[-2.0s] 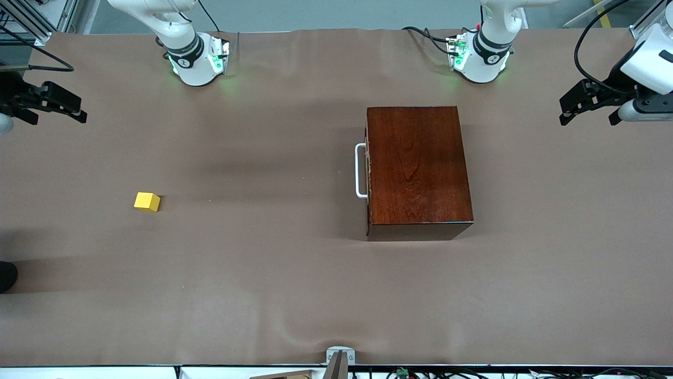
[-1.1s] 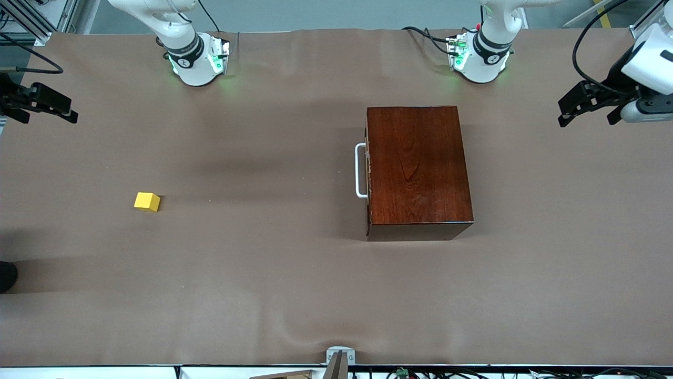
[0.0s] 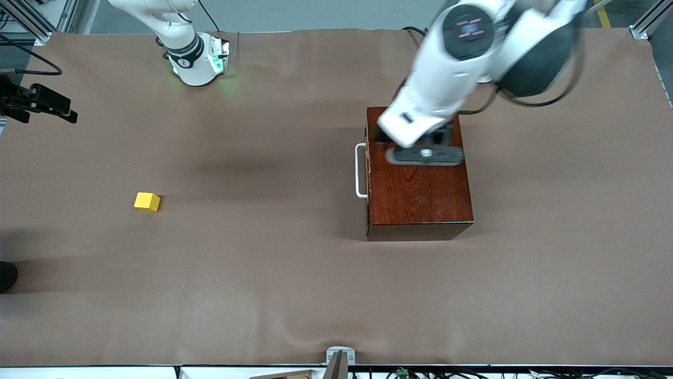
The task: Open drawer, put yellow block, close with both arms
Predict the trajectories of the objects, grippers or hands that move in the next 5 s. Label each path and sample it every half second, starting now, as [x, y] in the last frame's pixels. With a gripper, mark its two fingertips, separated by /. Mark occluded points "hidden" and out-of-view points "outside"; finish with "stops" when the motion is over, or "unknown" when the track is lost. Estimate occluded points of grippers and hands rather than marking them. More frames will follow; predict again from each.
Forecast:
wooden drawer with white handle: [408, 172] [408, 172] [408, 172] [408, 172] [407, 172] [396, 172] [387, 172] [373, 172] [367, 172] stops
robot's left gripper: [380, 146]/[420, 148] [330, 154]/[365, 154] [323, 160]/[352, 158] [330, 168]/[358, 166] [329, 171]/[357, 169] [316, 174]/[345, 170] [306, 174]/[335, 169] [294, 173]/[323, 169] [287, 172]/[317, 169] [286, 170]/[316, 167] [282, 163]/[312, 160]
robot's right gripper: [30, 119]/[75, 119] [32, 120]/[76, 120] [32, 121]/[76, 121] [33, 122]/[77, 123] [38, 128]/[80, 128] [41, 138]/[84, 138] [46, 151]/[87, 152] [49, 159]/[89, 161] [47, 173]/[84, 177] [57, 185]/[91, 189] [73, 191]/[105, 195]

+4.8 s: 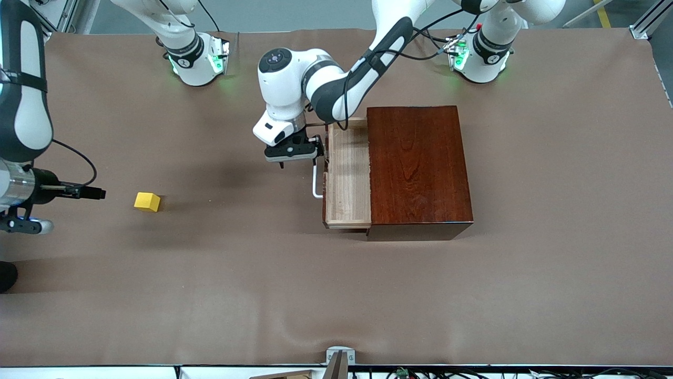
yellow block: [147, 202] [147, 202] [147, 202] [147, 202] [147, 202] [147, 202] [148, 202] [149, 203] [142, 198] [135, 194] [134, 188]
robot's left gripper: [283, 166]/[312, 163] [297, 152]/[332, 147] [393, 153]/[434, 143] [485, 150]/[532, 139] [525, 143]/[573, 134] [549, 136]/[598, 131] [544, 132]/[592, 128] [547, 127]/[593, 126] stops
robot's right gripper: [68, 190]/[101, 194] [81, 193]/[112, 197] [94, 195]/[123, 199] [104, 197]/[132, 202] [117, 199]/[144, 203] [125, 200]/[151, 204] [134, 201]/[155, 204] [138, 201]/[153, 203] [133, 200]/[149, 201] [120, 194]/[137, 195] [120, 186]/[137, 187]

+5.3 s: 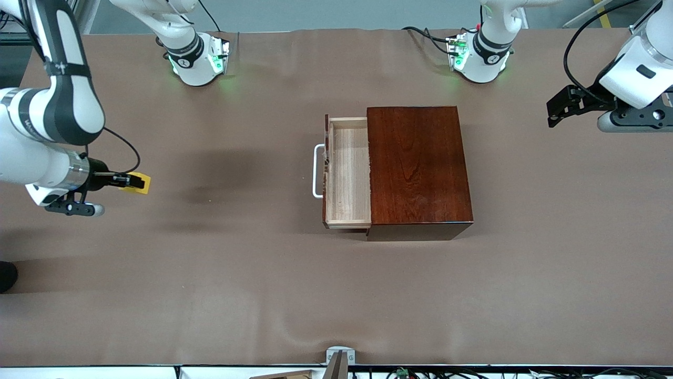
yellow block: [137, 183] [167, 171] [206, 161] [244, 152] [274, 148] [299, 148] [323, 146] [342, 147] [347, 150] [346, 153] [345, 156]
robot's right gripper: [125, 182]/[142, 184] [153, 170]/[170, 175] [201, 157]/[216, 167] [234, 146]/[247, 159] [274, 146]/[283, 162] [294, 141]/[301, 158] [316, 139]/[320, 157] [340, 139]/[343, 156] [343, 142]/[346, 158] [341, 146]/[344, 162] [342, 147]/[344, 164]

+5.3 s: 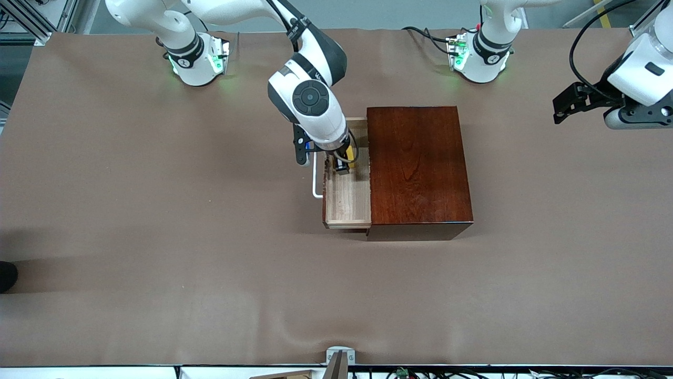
yellow block: [345, 158] [344, 158] [344, 158] [344, 158] [344, 158] [344, 158] [344, 158] [346, 158] [351, 158] [361, 157] hidden
wooden drawer with white handle: [366, 172] [366, 172] [366, 172] [366, 172] [366, 172] [366, 172] [366, 172] [368, 172] [373, 172] [388, 172] [403, 172]
robot's left gripper: [557, 121]/[603, 120] [556, 128]/[602, 126] [504, 128]/[547, 122] [420, 134]/[459, 125] [345, 151]/[377, 137] [291, 167]/[317, 150] [265, 175]/[288, 159] [281, 184]/[299, 166] [296, 186]/[312, 165] [315, 187]/[329, 163] [335, 185]/[347, 160]
robot's right gripper: [342, 145]/[345, 168] [334, 143]/[337, 174] [316, 148]/[320, 181] [276, 148]/[284, 183] [236, 145]/[252, 178] [191, 148]/[213, 177] [157, 141]/[185, 165] [122, 143]/[158, 155] [92, 138]/[134, 139] [66, 126]/[108, 123] [59, 119]/[101, 116]

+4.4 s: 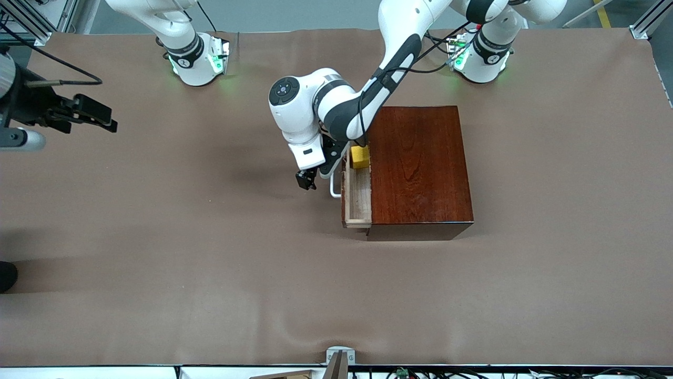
wooden drawer with white handle: [384, 172] [398, 172] [408, 172] stops
robot's left gripper: [313, 187]/[327, 164] [328, 186]/[341, 161] [342, 184]/[354, 158] [331, 189]/[345, 165] [323, 179]/[348, 158] [392, 179]/[424, 160] [452, 171]/[490, 155] [501, 158]/[543, 144] [521, 156]/[567, 147] [553, 142]/[599, 140] [561, 135]/[607, 134]
robot's right gripper: [72, 129]/[114, 128] [60, 122]/[102, 119] [56, 116]/[98, 112] [39, 119]/[81, 117] [34, 120]/[77, 117] [36, 120]/[81, 117] stops

